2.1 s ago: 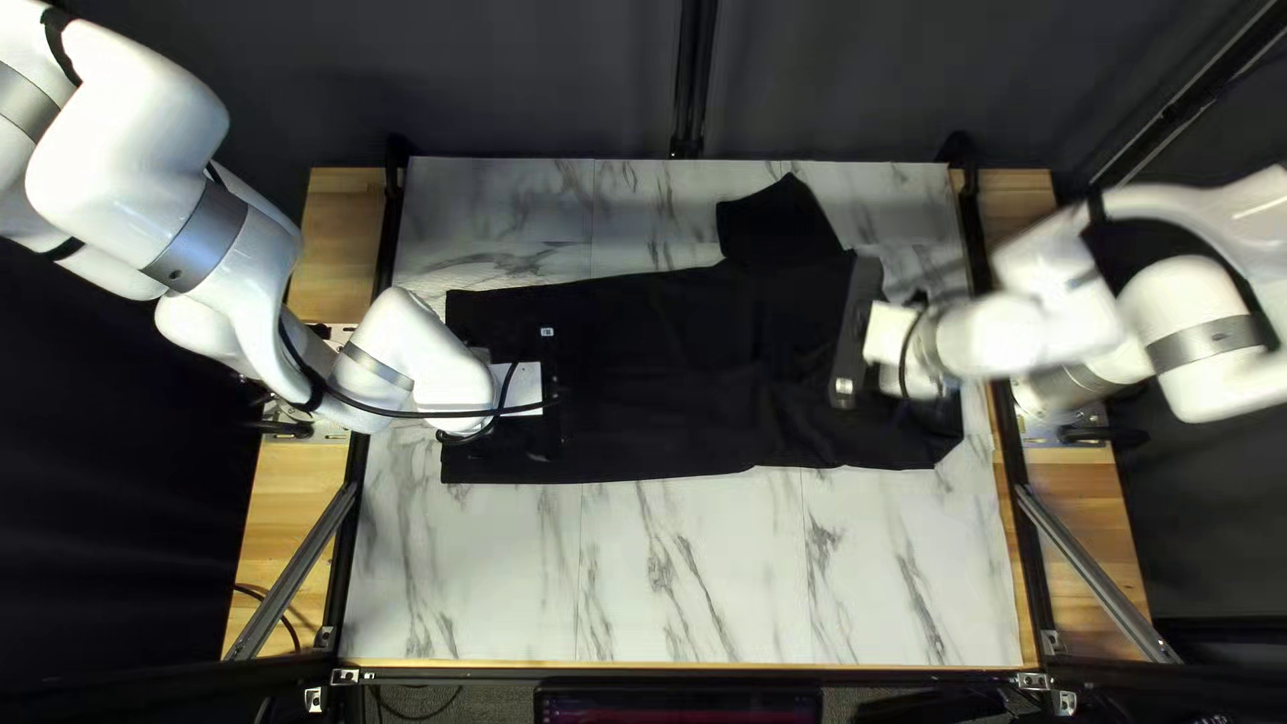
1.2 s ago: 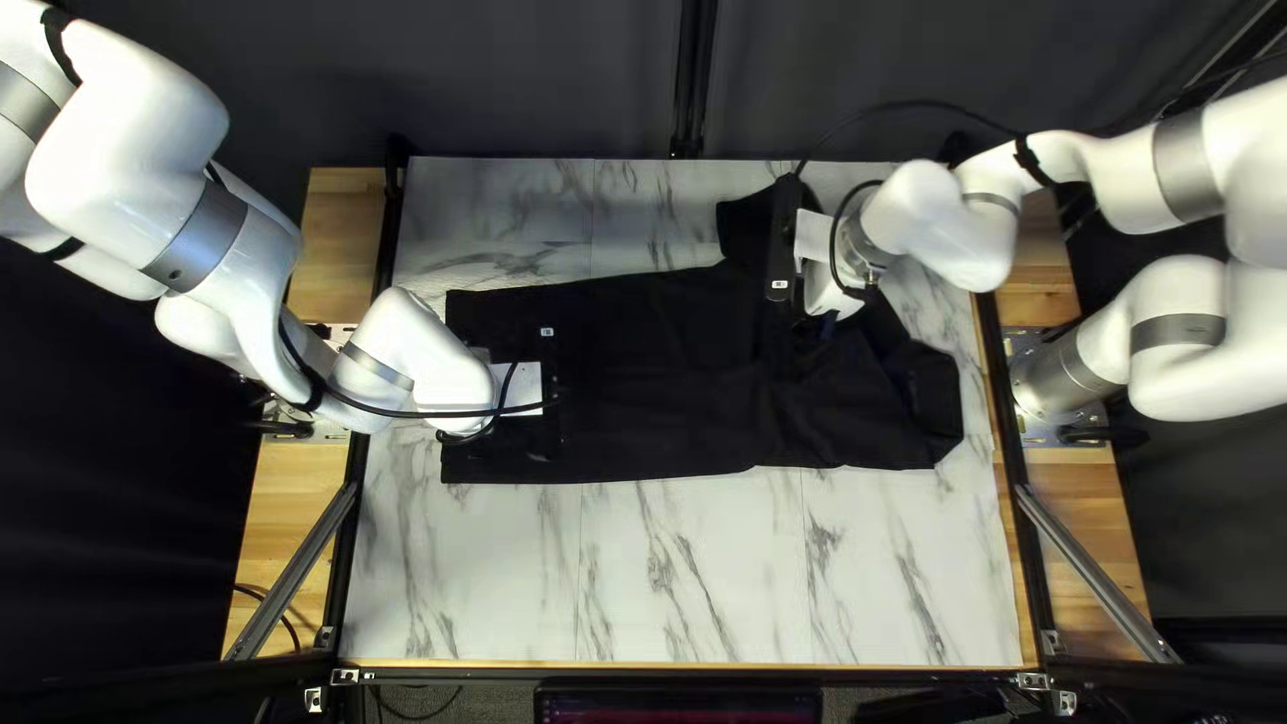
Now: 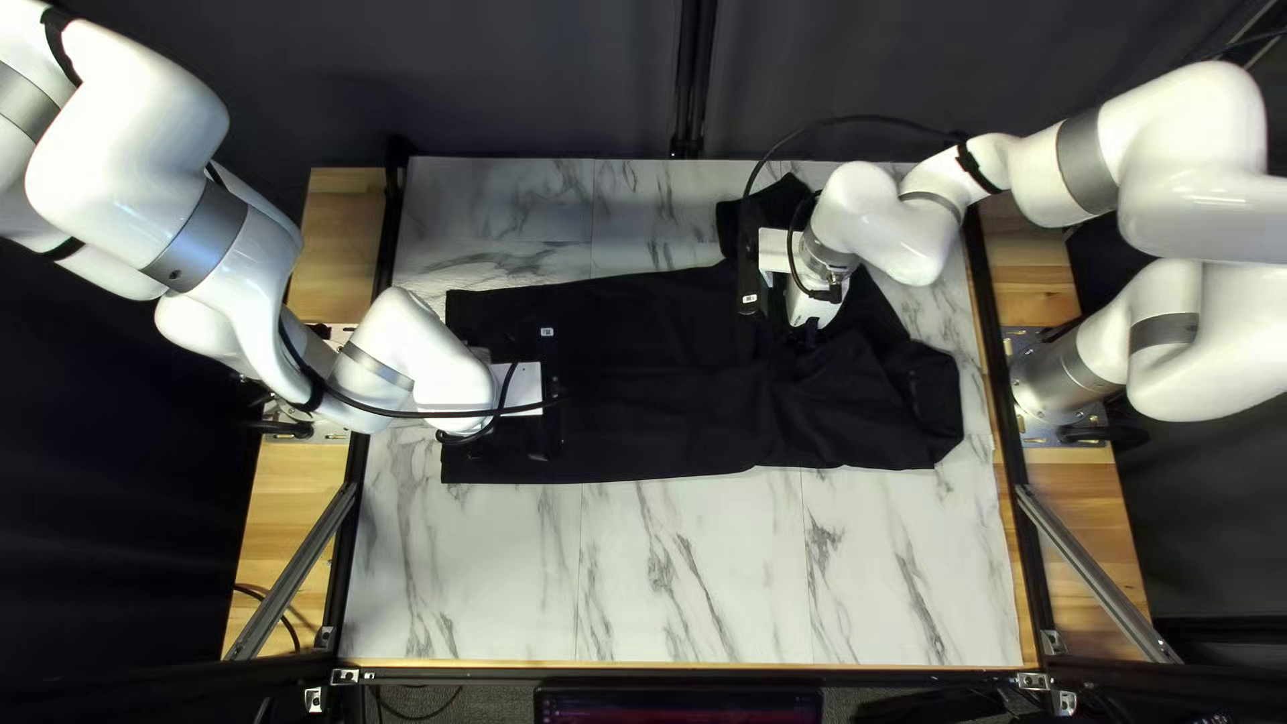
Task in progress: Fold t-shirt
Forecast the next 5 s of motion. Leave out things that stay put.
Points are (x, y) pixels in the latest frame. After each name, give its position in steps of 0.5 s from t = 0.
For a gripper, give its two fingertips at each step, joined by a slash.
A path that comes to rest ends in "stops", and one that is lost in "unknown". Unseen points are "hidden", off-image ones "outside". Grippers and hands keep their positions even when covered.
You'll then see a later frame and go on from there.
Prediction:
right gripper: (784, 310)/(786, 360) (784, 314)/(784, 364) (770, 352)/(770, 402) (783, 355)/(787, 405) (797, 359)/(803, 408) (810, 362)/(820, 410) (799, 373)/(816, 420) (798, 375)/(815, 422) (801, 368)/(818, 414) (799, 368)/(820, 412) (780, 377)/(809, 418)

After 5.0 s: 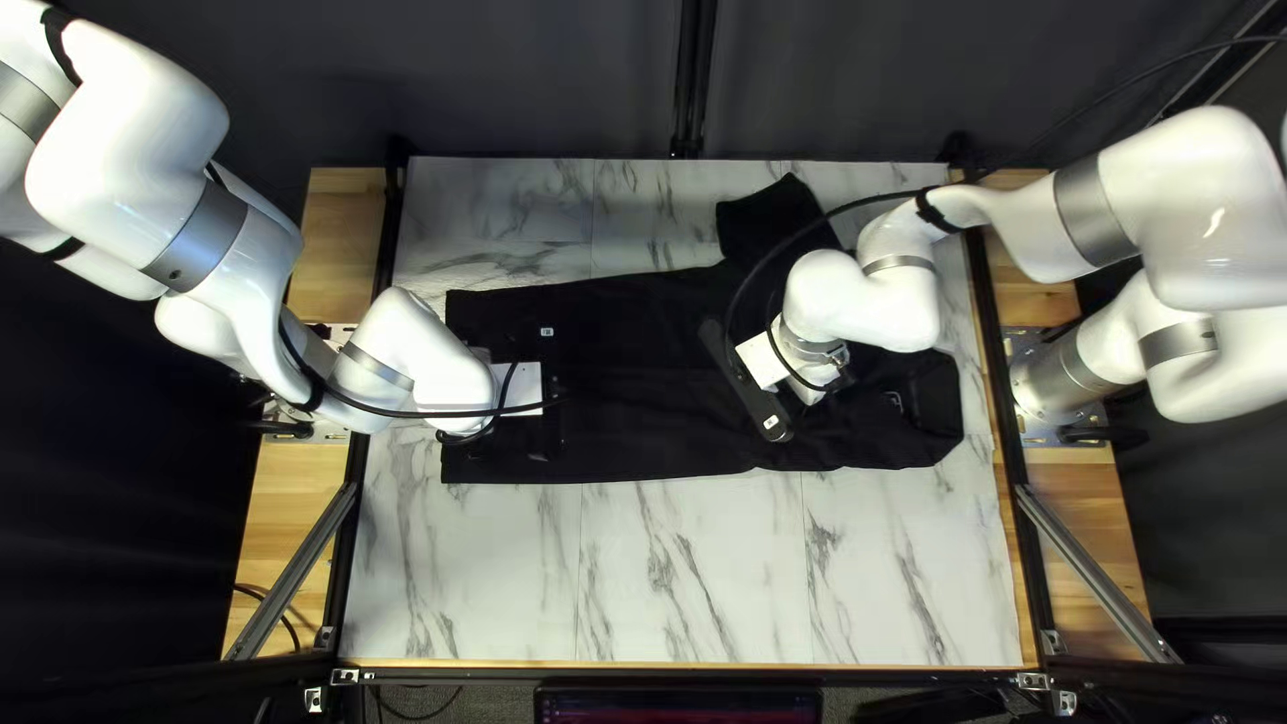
right gripper: (778, 378)/(808, 418) (775, 383)/(805, 423) (787, 349)/(812, 392) (790, 333)/(809, 378) (792, 349)/(806, 396) (795, 369)/(803, 417) (796, 394)/(800, 444) (795, 401)/(797, 451) (790, 402)/(790, 454) (787, 399)/(786, 451) (785, 394)/(782, 446)

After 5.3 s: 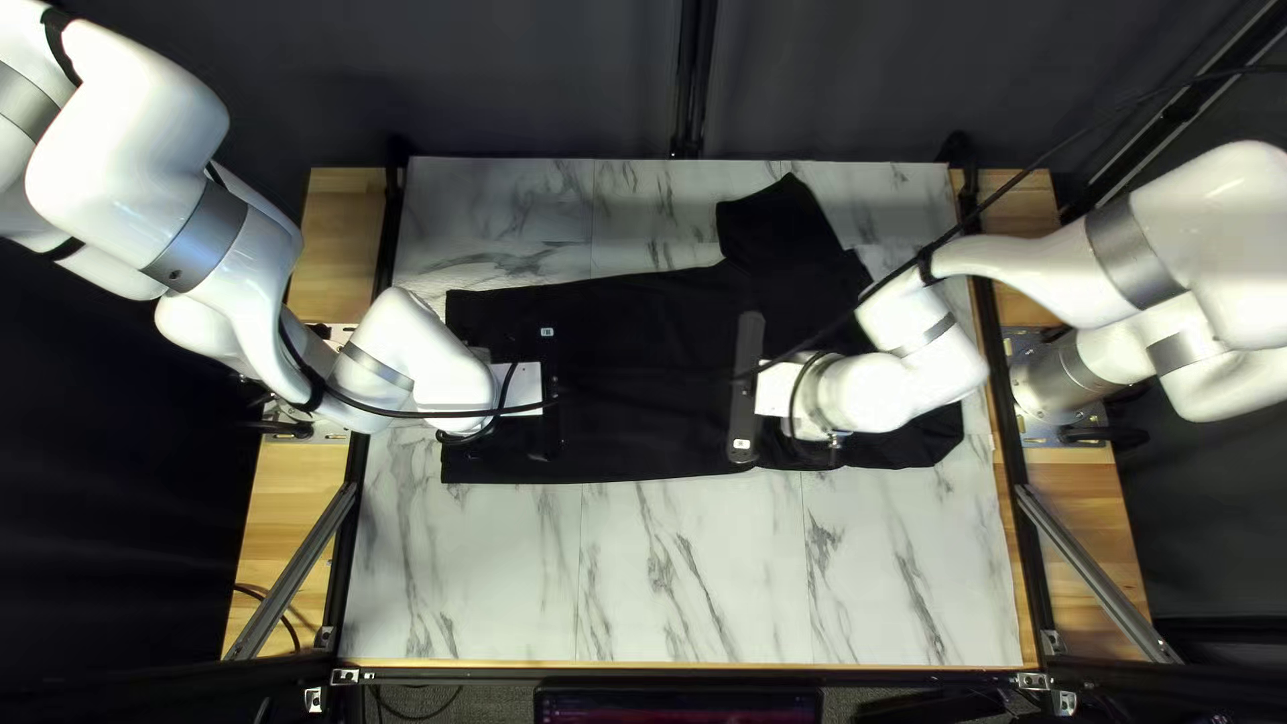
right gripper: (784, 390)/(780, 442) (796, 390)/(790, 442) (784, 396)/(778, 448) (778, 383)/(771, 435) (792, 389)/(786, 442) (794, 394)/(786, 446) (792, 380)/(784, 432) (778, 381)/(770, 434) (771, 382)/(763, 434) (766, 389)/(759, 442) (752, 398)/(746, 450)

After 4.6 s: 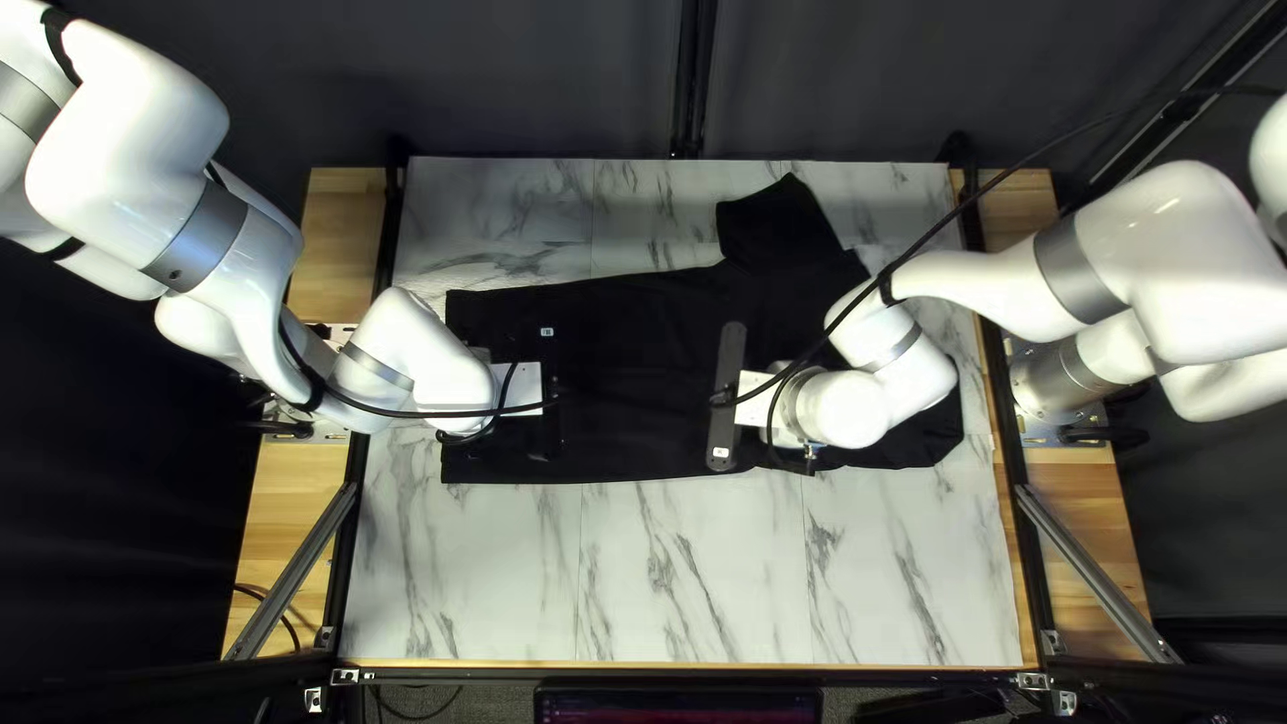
right gripper: (762, 394)/(756, 446) (754, 395)/(748, 447) (765, 380)/(760, 432) (797, 351)/(786, 400) (802, 360)/(786, 408) (795, 388)/(777, 437) (775, 398)/(754, 446) (803, 421)/(783, 469) (815, 423)/(797, 472) (798, 413)/(781, 463) (805, 419)/(789, 469)

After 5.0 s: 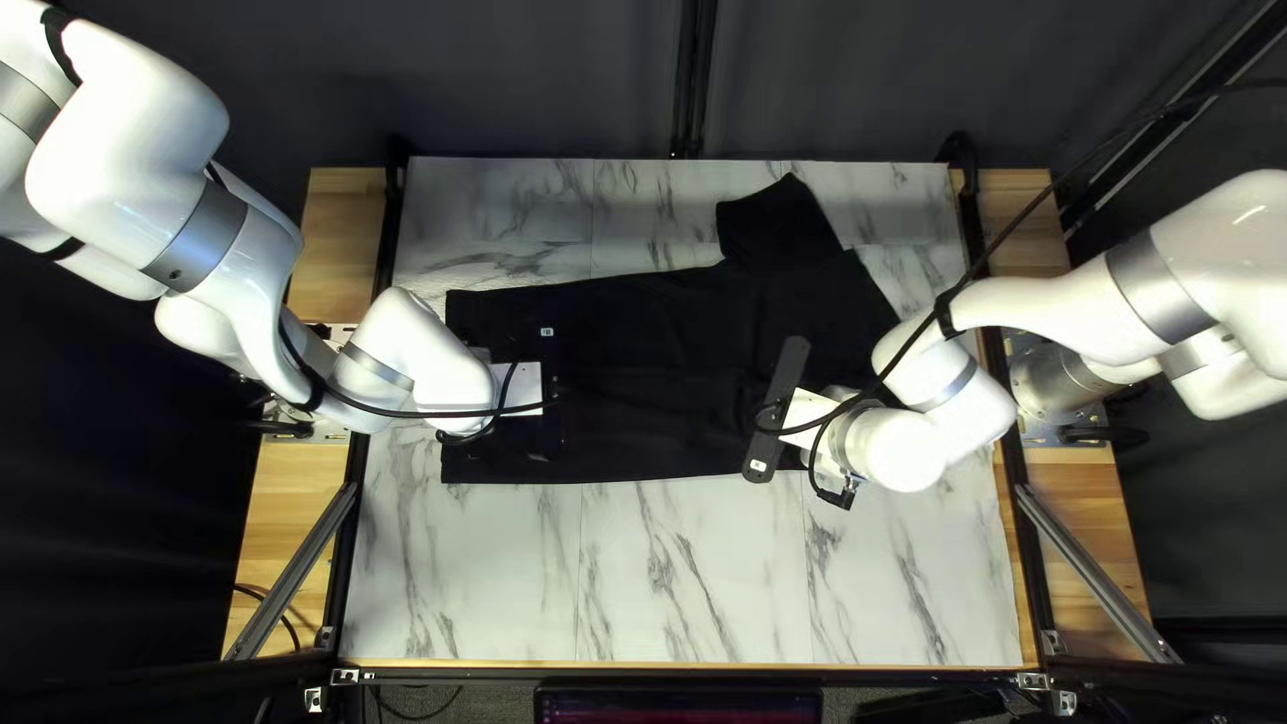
right gripper: (806, 418)/(790, 469) (795, 422)/(779, 472) (808, 402)/(790, 451) (815, 389)/(795, 437) (797, 403)/(779, 451) (785, 404)/(771, 452) (818, 400)/(802, 449) (853, 400)/(837, 448) (853, 402)/(841, 438) (835, 410)/(831, 421) (830, 391)/(828, 400)

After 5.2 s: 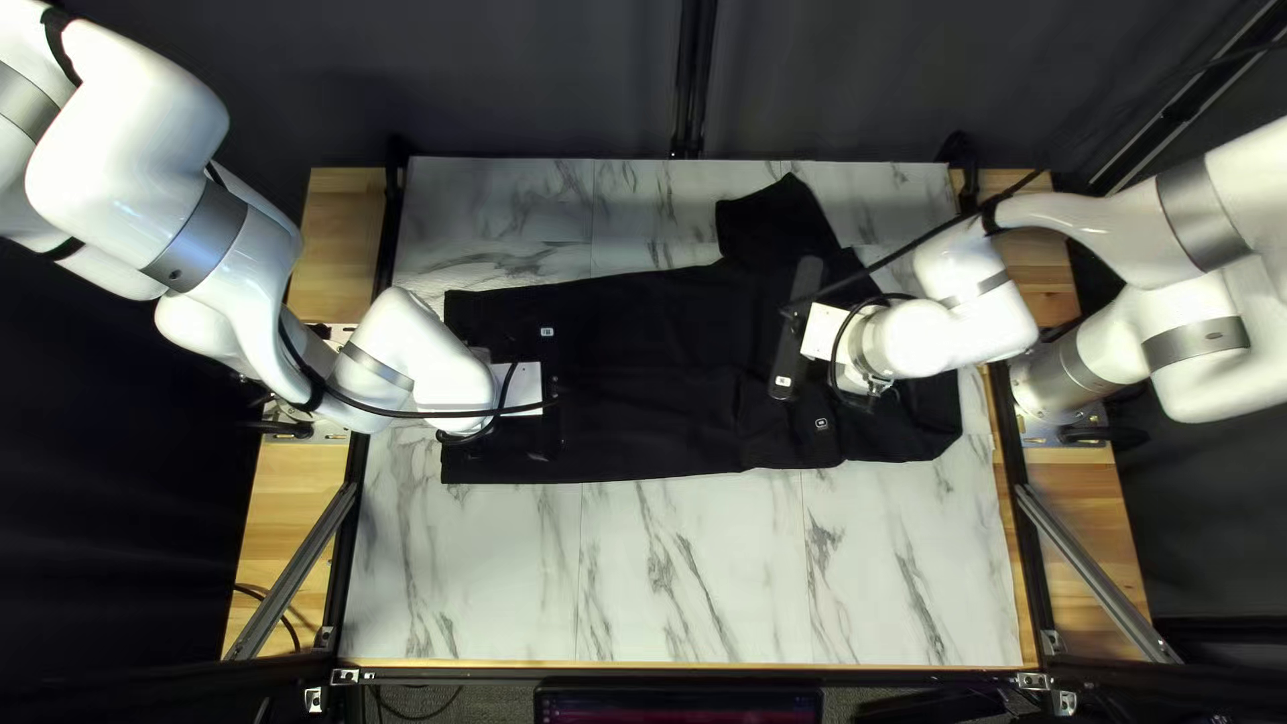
right gripper: (829, 384)/(827, 392) (831, 389)/(829, 397) (832, 374)/(830, 382) (850, 356)/(848, 365) (865, 348)/(863, 356) (871, 341)/(869, 349) (877, 332)/(874, 340) (881, 316)/(875, 335) (901, 303)/(890, 344) (959, 299)/(951, 342) (979, 298)/(973, 342)

